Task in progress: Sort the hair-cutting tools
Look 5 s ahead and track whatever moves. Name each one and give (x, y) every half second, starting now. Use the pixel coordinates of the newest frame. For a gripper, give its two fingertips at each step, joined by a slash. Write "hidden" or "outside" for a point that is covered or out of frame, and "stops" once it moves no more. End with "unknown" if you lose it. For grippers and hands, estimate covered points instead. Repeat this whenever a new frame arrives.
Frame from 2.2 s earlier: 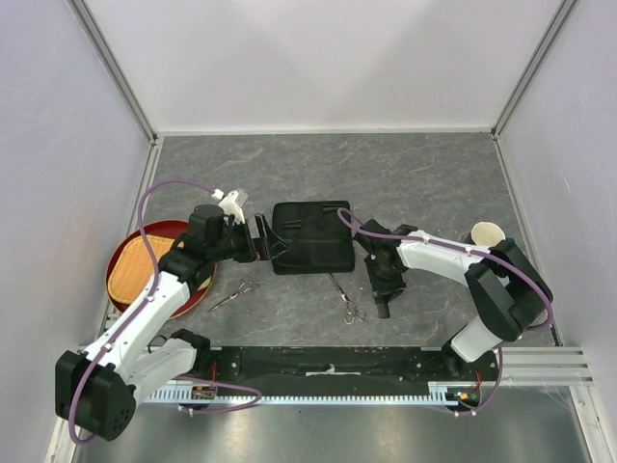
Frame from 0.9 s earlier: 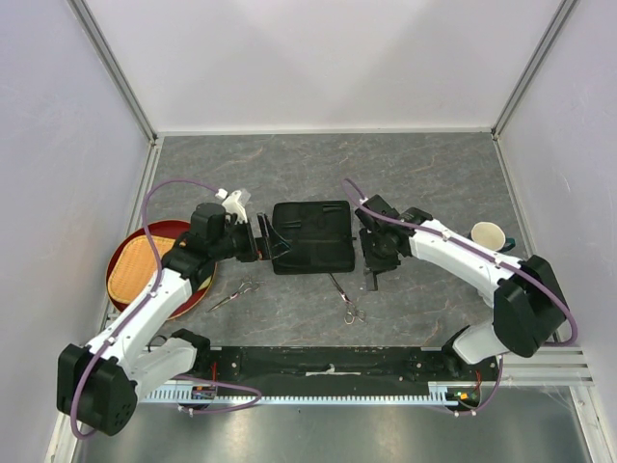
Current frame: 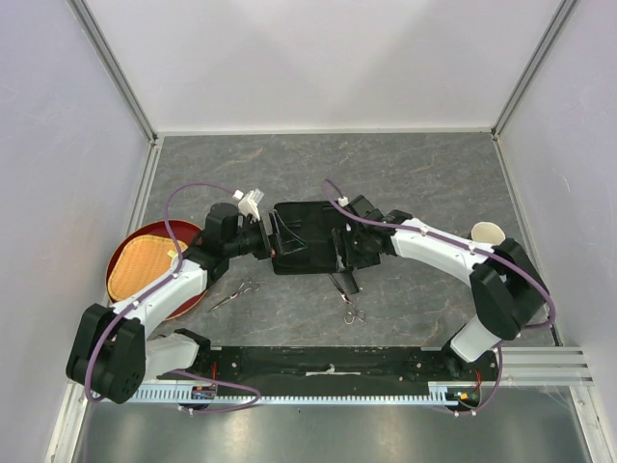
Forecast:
black comb: (340, 261) (340, 261) (341, 260) (338, 255) (321, 255) (311, 259) (305, 242) (299, 225) (289, 195) (292, 189) (296, 187)
robot's left gripper: (288, 248)/(305, 244) (287, 251)/(305, 246) (286, 252)/(304, 247) (286, 249)/(304, 245) (286, 236)/(302, 235) (284, 240)/(295, 240) (290, 246)/(290, 246) (282, 227)/(282, 227) (264, 184)/(264, 184) (262, 176)/(262, 176) (263, 173)/(263, 173)
robot's right gripper: (338, 269)/(357, 266) (337, 280)/(357, 275) (345, 280)/(355, 277) (340, 270)/(349, 267) (319, 274)/(325, 268) (315, 288)/(319, 280) (315, 292)/(323, 276) (319, 261)/(345, 239) (325, 191)/(350, 190) (324, 199)/(334, 195) (318, 201)/(321, 197)

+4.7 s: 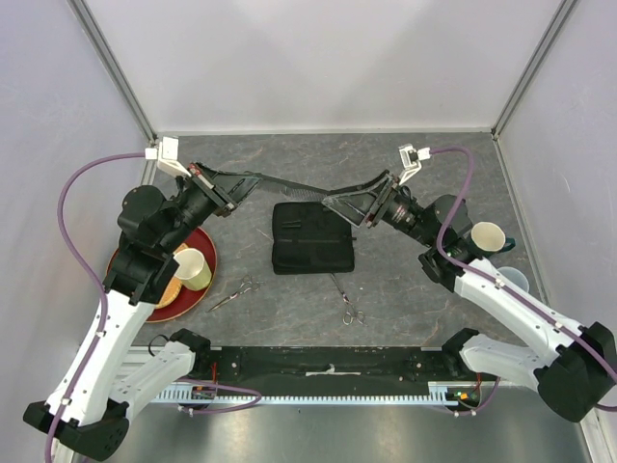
black comb: (293, 187) (297, 187) (300, 186) (302, 191) (314, 212) (319, 224) (324, 236) (328, 247) (321, 247) (314, 247) (311, 247)
robot's left gripper: (261, 174)/(261, 174) (268, 172)/(268, 172) (268, 172)/(268, 172) (258, 182)/(268, 173) (255, 229)/(273, 215) (271, 259)/(289, 247) (273, 265)/(287, 255) stops
robot's right gripper: (324, 200)/(329, 193) (318, 199)/(320, 197) (319, 194)/(319, 190) (316, 191)/(316, 191) (340, 215)/(340, 215) (361, 249)/(361, 249) (363, 246)/(363, 246) (358, 248)/(358, 248) (350, 246)/(350, 246) (339, 247)/(339, 247) (327, 248)/(327, 248)

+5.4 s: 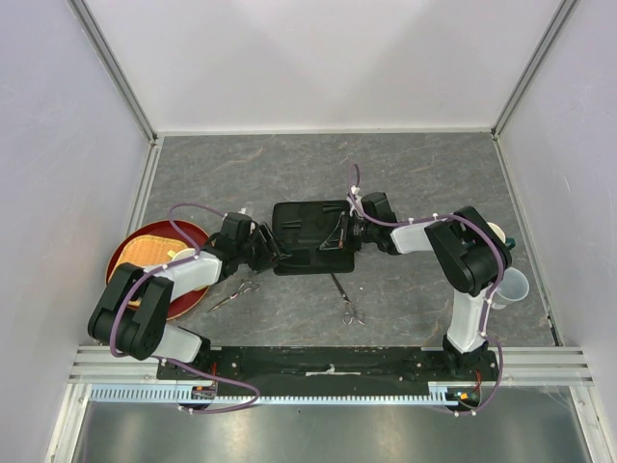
silver scissors: (346, 300) (346, 300) (346, 300) (346, 300) (346, 300) (346, 300) (347, 302) (350, 304) (343, 299) (330, 289) (321, 278)
robot's left gripper: (277, 263)/(290, 253) (276, 263)/(290, 253) (273, 265)/(288, 255) (272, 264)/(281, 258) (269, 257)/(280, 251) (258, 245)/(275, 237) (248, 242)/(266, 234) (245, 241)/(265, 232) (258, 247)/(278, 240) (297, 260)/(311, 256) (315, 260)/(315, 260)
robot's right gripper: (323, 249)/(323, 249) (313, 244)/(328, 248) (330, 243)/(348, 246) (348, 237)/(362, 238) (350, 270)/(364, 266) (344, 306)/(357, 298) (344, 302)/(348, 299) (347, 304)/(347, 304) (344, 295)/(344, 295) (327, 283)/(327, 283) (324, 282)/(324, 282)

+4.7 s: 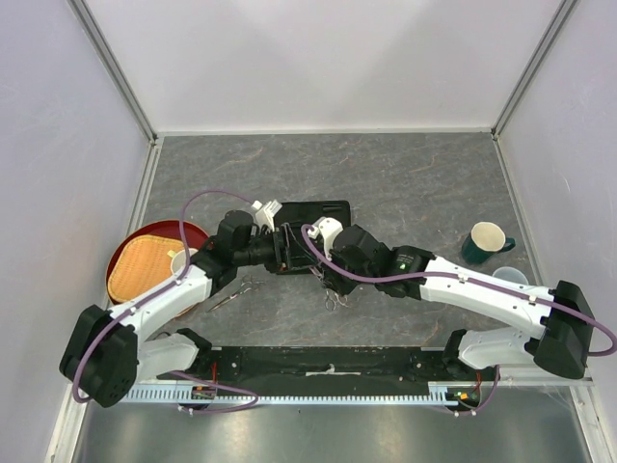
silver scissors: (325, 285) (316, 262) (302, 222) (289, 195) (293, 189) (302, 187) (306, 185) (326, 180) (344, 209) (356, 221) (354, 227)
robot's left gripper: (305, 264)/(317, 262) (313, 258)/(313, 258) (292, 206)/(292, 206) (259, 173)/(259, 173) (260, 168)/(260, 168) (275, 169)/(275, 169) (275, 168)/(275, 168) (268, 201)/(280, 185) (270, 237)/(290, 222) (268, 234)/(286, 221) (273, 224)/(290, 214)
robot's right gripper: (324, 282)/(324, 282) (318, 276)/(328, 267) (327, 230)/(359, 223) (328, 205)/(352, 191) (301, 216)/(317, 197) (307, 204)/(311, 200) (317, 193)/(318, 193) (333, 184)/(333, 184) (354, 213)/(354, 213) (366, 225)/(366, 225) (364, 230)/(364, 230)

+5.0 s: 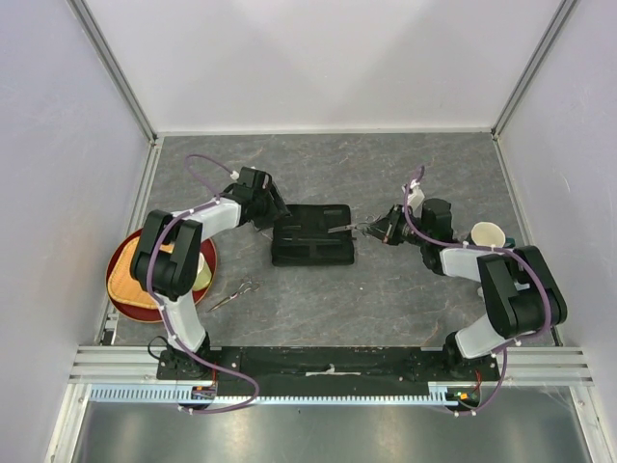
silver scissors: (354, 228) (355, 223) (353, 222) (351, 224) (350, 228) (349, 230) (347, 229) (345, 227) (341, 228) (335, 229) (332, 230)
robot's right gripper: (364, 230)/(364, 230) (365, 227)/(365, 227) (360, 226)/(360, 226) (357, 227)/(357, 227) (355, 233)/(364, 238) (368, 231)/(384, 236) (366, 236)/(375, 240) (367, 238)/(368, 238) (364, 234)/(364, 234) (356, 236)/(356, 236) (353, 237)/(353, 237)

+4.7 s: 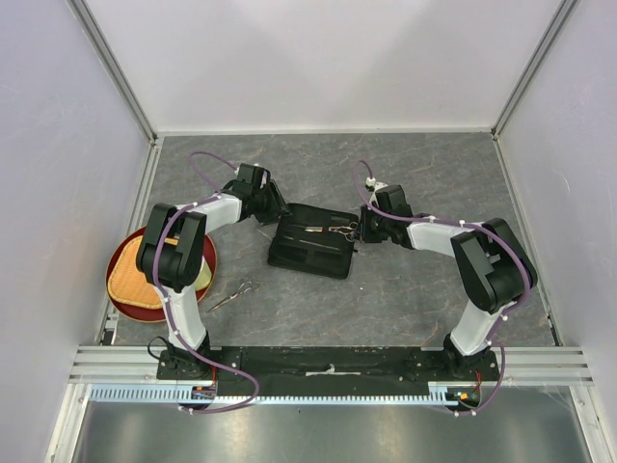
robot's left gripper: (280, 220)/(292, 214) (280, 220)/(292, 214) (280, 219)/(291, 213) (280, 218)/(291, 212) (281, 218)/(291, 212) (281, 218)/(292, 212) (276, 226)/(290, 218) (254, 250)/(269, 243) (242, 273)/(257, 266) (244, 277)/(256, 272) (250, 274)/(253, 272)
robot's right gripper: (353, 237)/(353, 237) (353, 237)/(353, 237) (350, 238)/(350, 238) (342, 239)/(349, 240) (344, 239)/(344, 239) (337, 240)/(337, 240) (335, 225)/(349, 226) (343, 232)/(360, 232) (343, 249)/(359, 249) stops

